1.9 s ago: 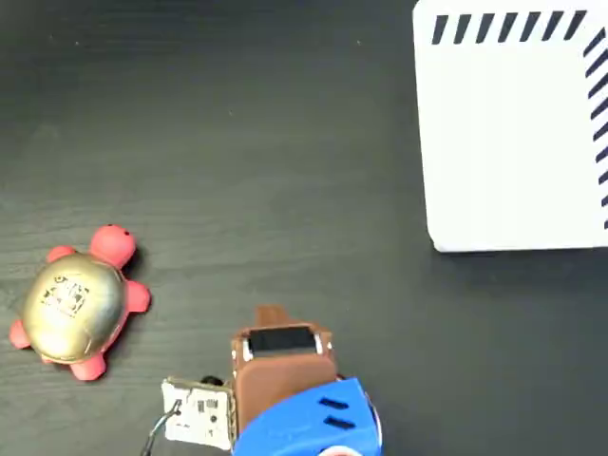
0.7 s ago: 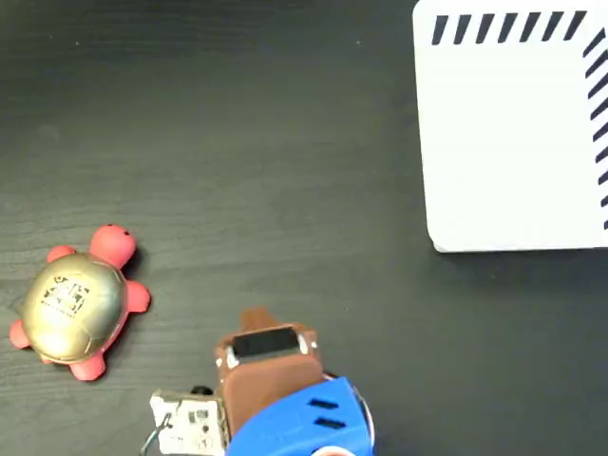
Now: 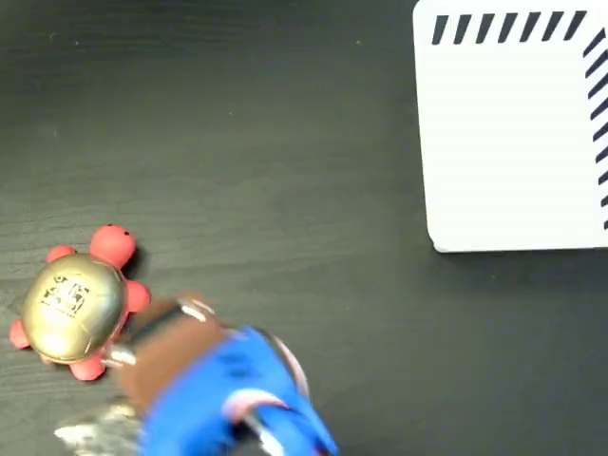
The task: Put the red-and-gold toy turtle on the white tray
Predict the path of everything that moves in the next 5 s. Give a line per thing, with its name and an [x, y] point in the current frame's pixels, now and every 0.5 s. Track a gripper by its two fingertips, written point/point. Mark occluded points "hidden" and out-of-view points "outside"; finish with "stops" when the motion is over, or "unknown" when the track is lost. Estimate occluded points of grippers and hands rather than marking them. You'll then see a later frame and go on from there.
red-and-gold toy turtle: [79, 304] [79, 304] [79, 304] [79, 304] [79, 304] [79, 304] [79, 304] [79, 304] [79, 304] [88, 307] [97, 309]
robot gripper: [145, 313]/[157, 305] [45, 326]/[57, 314] [33, 304]/[52, 283] [34, 308]/[70, 275] [34, 311]/[88, 267] [39, 318]/[107, 264] [52, 333]/[127, 273] [50, 338]/[129, 279] [44, 340]/[122, 284] [50, 340]/[122, 280] [59, 342]/[122, 273]

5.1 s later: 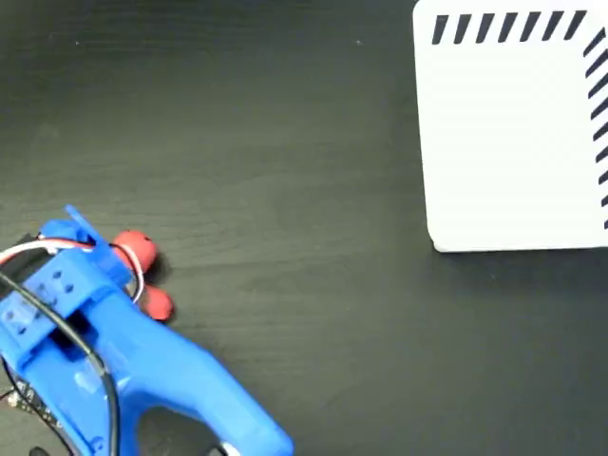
red-and-gold toy turtle: [98, 309] [79, 270] [150, 158] [321, 94] [483, 97] [551, 121] [543, 108] [537, 106] [534, 103] [496, 122] [498, 126]
robot gripper: [60, 342]/[122, 273] [41, 306]/[104, 231] [106, 185]/[190, 128] [278, 104]/[366, 92] [440, 92]/[524, 110] [512, 106]/[589, 139] [505, 95]/[581, 125] [499, 93]/[575, 123] [493, 90]/[574, 122] [475, 85]/[574, 122] [475, 85]/[574, 122]

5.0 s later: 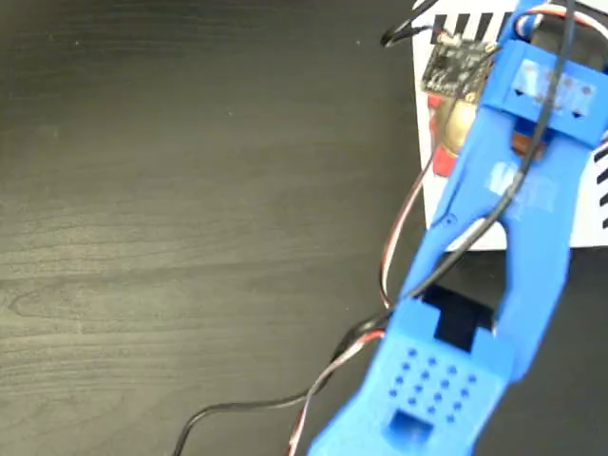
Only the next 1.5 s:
robot gripper: [475, 85]/[574, 122] [422, 39]/[493, 55] [339, 116]/[381, 121] [248, 246]/[262, 245]

